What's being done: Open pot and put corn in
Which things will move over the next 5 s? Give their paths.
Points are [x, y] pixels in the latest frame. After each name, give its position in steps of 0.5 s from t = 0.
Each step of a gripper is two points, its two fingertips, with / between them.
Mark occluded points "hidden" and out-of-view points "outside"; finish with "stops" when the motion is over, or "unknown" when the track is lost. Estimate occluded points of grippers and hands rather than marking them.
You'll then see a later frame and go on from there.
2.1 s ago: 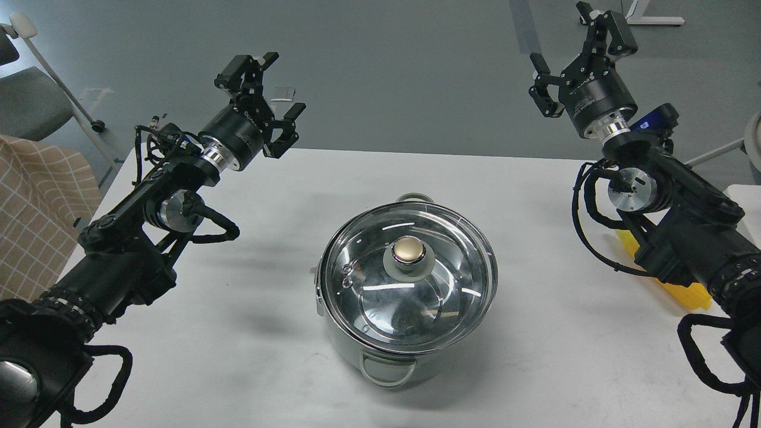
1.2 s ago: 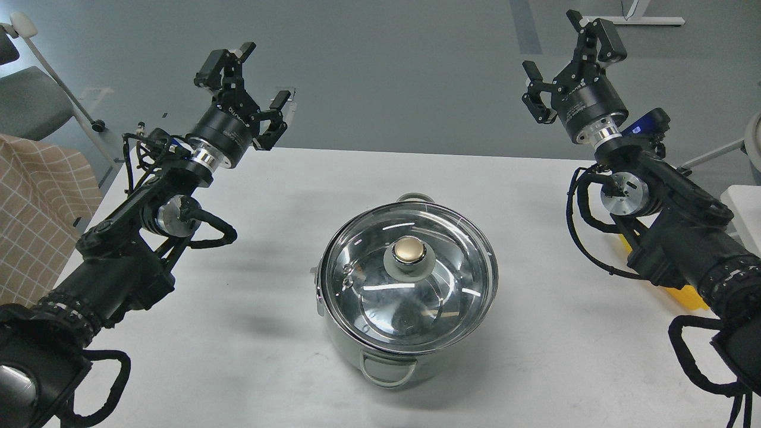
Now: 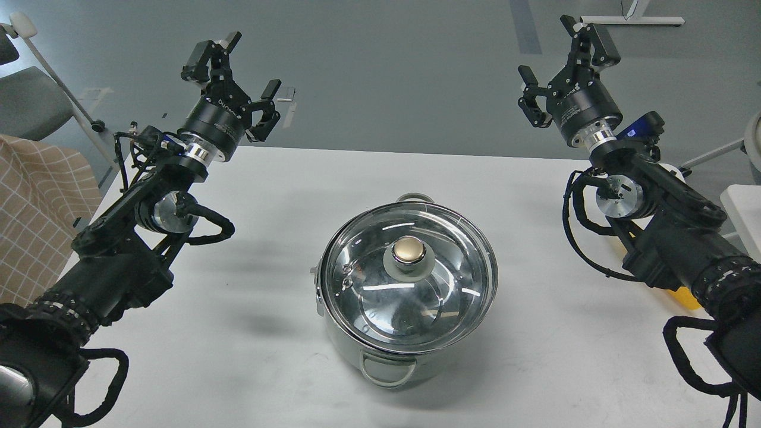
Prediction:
glass pot lid with brass knob: [409, 277] [409, 277] [409, 277] [409, 277] [409, 277] [409, 277] [409, 277] [409, 277] [409, 277] [405, 265] [352, 170]
robot's left gripper: [234, 35]/[273, 78] outside/[280, 4] [381, 147]/[352, 101] [414, 246]/[394, 190] [434, 246]/[411, 196] [436, 263]/[413, 216] [437, 262]/[418, 225] [434, 262]/[414, 226] [431, 264]/[412, 231] [427, 244]/[425, 240] [369, 142]/[366, 136]
robot's right gripper: [568, 19]/[526, 65] [594, 17]/[553, 64] [633, 55]/[592, 99] [660, 73]/[618, 116] [660, 77]/[618, 120] [659, 82]/[617, 125] [657, 87]/[616, 129] stops

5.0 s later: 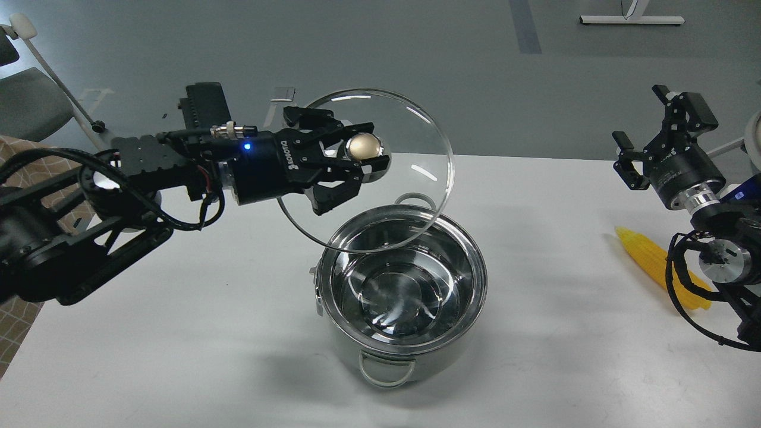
glass pot lid with brass knob: [365, 170] [218, 168] [195, 211] [184, 233] [182, 244] stops
yellow corn cob: [666, 270] [666, 270] [666, 270] [666, 270] [666, 270] [666, 270] [666, 270] [666, 270] [666, 270] [641, 209] [616, 146]
robot's left gripper: [385, 148]/[381, 142] [228, 147]/[224, 143] [193, 186]/[187, 184] [188, 204]/[178, 201] [191, 216]/[164, 213] [195, 215]/[161, 212] [136, 21]/[146, 61] outside/[192, 32] outside/[216, 42] stops
robot's right gripper: [660, 88]/[620, 130] [660, 89]/[620, 131] [658, 91]/[618, 132] [658, 96]/[619, 138] [658, 98]/[618, 139] [658, 98]/[618, 139] [657, 65]/[628, 111] [644, 173]/[681, 179] [687, 253]/[734, 239] [653, 278]/[671, 271] [668, 223]/[668, 223]

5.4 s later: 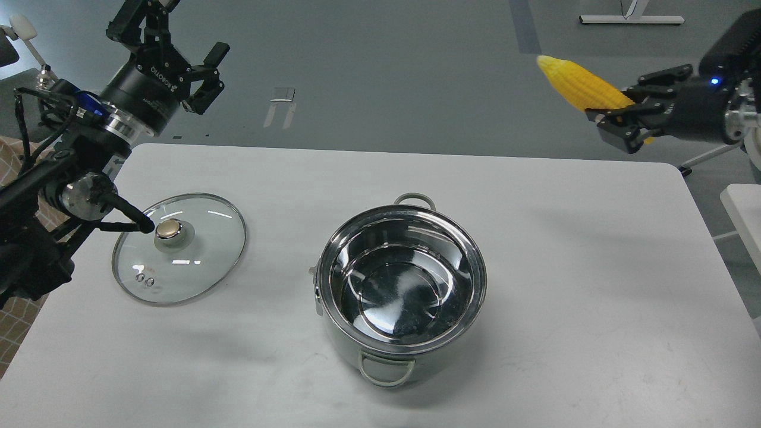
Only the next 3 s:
yellow corn cob: [596, 96] [441, 180] [399, 256] [405, 281] [407, 289] stops
robot's left gripper: outside/[221, 41] outside/[222, 41] outside/[224, 42] outside/[224, 42] outside/[223, 42] outside/[223, 38] [221, 16]/[261, 64]
robot's right gripper: [602, 115]/[604, 114] [447, 204]/[448, 201] [406, 274]/[413, 250] [411, 282]/[419, 254] [408, 285]/[421, 242] [388, 54]/[426, 46] outside/[512, 7]

